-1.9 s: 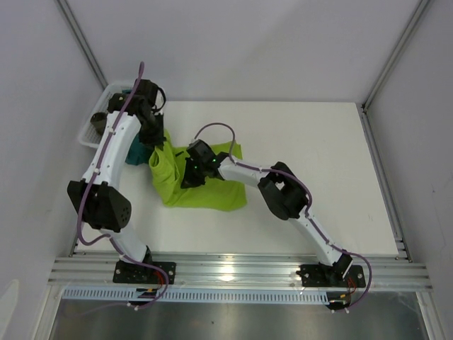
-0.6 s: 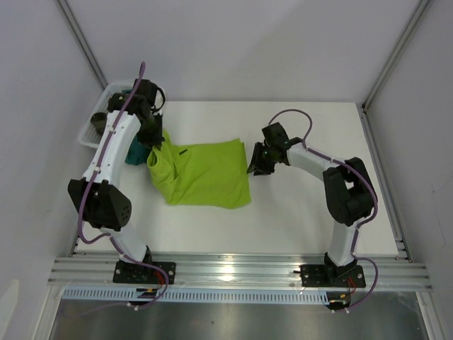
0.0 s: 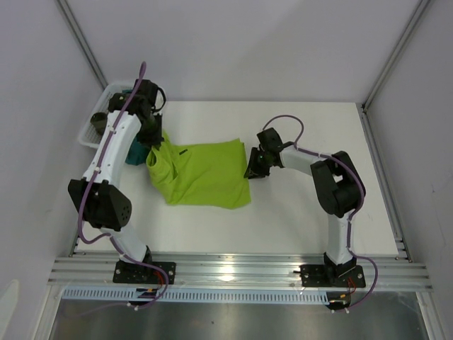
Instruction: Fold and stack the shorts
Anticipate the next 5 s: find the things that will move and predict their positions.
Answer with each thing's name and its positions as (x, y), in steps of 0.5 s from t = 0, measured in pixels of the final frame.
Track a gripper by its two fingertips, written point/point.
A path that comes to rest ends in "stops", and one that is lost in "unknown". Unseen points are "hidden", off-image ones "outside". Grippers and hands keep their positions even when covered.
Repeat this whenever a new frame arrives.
lime green shorts: (200, 174) (202, 173) (204, 172) (207, 173) (209, 173) (211, 175) stops
robot's left gripper: (155, 149)/(158, 149) (167, 145)/(169, 145) (186, 144)/(189, 145) (210, 154)/(212, 155) (219, 166)/(221, 167) (225, 169)/(227, 170) (215, 172)/(237, 181) (216, 155)/(240, 155) (200, 171)/(221, 165) (202, 178)/(217, 169) (201, 178)/(214, 166)
robot's right gripper: (245, 176)/(248, 177) (242, 180)/(242, 180) (237, 181)/(238, 181) (234, 180)/(234, 180) (239, 182)/(239, 182) (243, 184)/(243, 184) (243, 183)/(243, 183) (245, 182)/(245, 182) (260, 178)/(266, 180) (240, 167)/(243, 168) (215, 184)/(217, 186)

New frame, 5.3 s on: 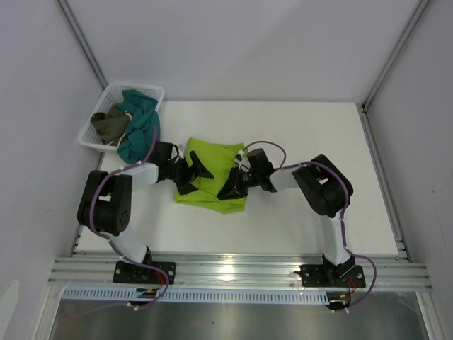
lime green shorts: (213, 176) (214, 171) (216, 170) (216, 170) (220, 168) (249, 148) (297, 141) (305, 138) (320, 133) (335, 128) (338, 129)
robot's left gripper: (199, 189)/(213, 177) (192, 153)/(208, 141) (172, 180)/(192, 168) (163, 177)/(182, 165) (160, 183)/(181, 171) (160, 185)/(181, 174) (161, 187)/(181, 175) (160, 194)/(181, 182) (159, 196)/(180, 185) stops
robot's right gripper: (218, 196)/(220, 197) (220, 180)/(224, 182) (218, 168)/(228, 171) (213, 172)/(227, 171) (215, 185)/(230, 180) (246, 163)/(261, 161) (292, 150)/(304, 155) (301, 142)/(309, 153) (325, 137)/(329, 149) (341, 128)/(346, 141) (330, 115)/(345, 128)

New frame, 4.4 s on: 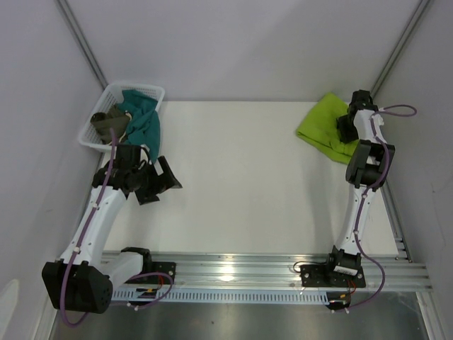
lime green shorts: (335, 128) (337, 129) (339, 129) (339, 129) (339, 129) (339, 128) (326, 133) (326, 135) (326, 135) (328, 133) (333, 128)
robot's left gripper: (159, 198)/(180, 186) (159, 198)/(180, 186) (160, 199)/(180, 188) (161, 201)/(181, 189) (161, 200)/(182, 189) (162, 200)/(182, 189) (163, 197)/(183, 186) (165, 196)/(185, 185) (165, 194)/(185, 184) (165, 193)/(185, 183) (165, 190)/(185, 180)
robot's right gripper: (340, 130)/(344, 142) (336, 121)/(348, 135) (304, 125)/(322, 130) (297, 137)/(312, 141) (304, 138)/(315, 140) (307, 135)/(307, 135) (297, 156)/(297, 156) (299, 155)/(318, 156) (303, 168)/(320, 176) (311, 160)/(327, 167) (327, 152)/(342, 159)

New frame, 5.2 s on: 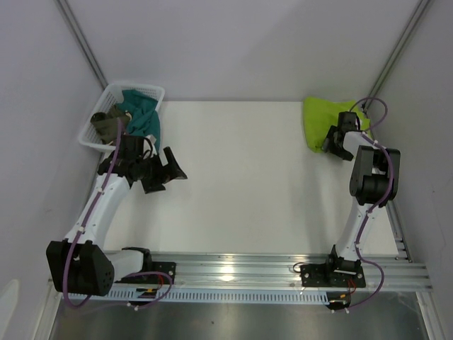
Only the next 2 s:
robot's left gripper: (166, 187)/(186, 177) (167, 186)/(187, 176) (172, 194)/(189, 185) (169, 201)/(184, 198) (170, 203)/(185, 198)
robot's right gripper: (327, 152)/(343, 158) (326, 139)/(348, 147) (289, 163)/(311, 168) (293, 183)/(315, 185) (292, 183)/(314, 186)

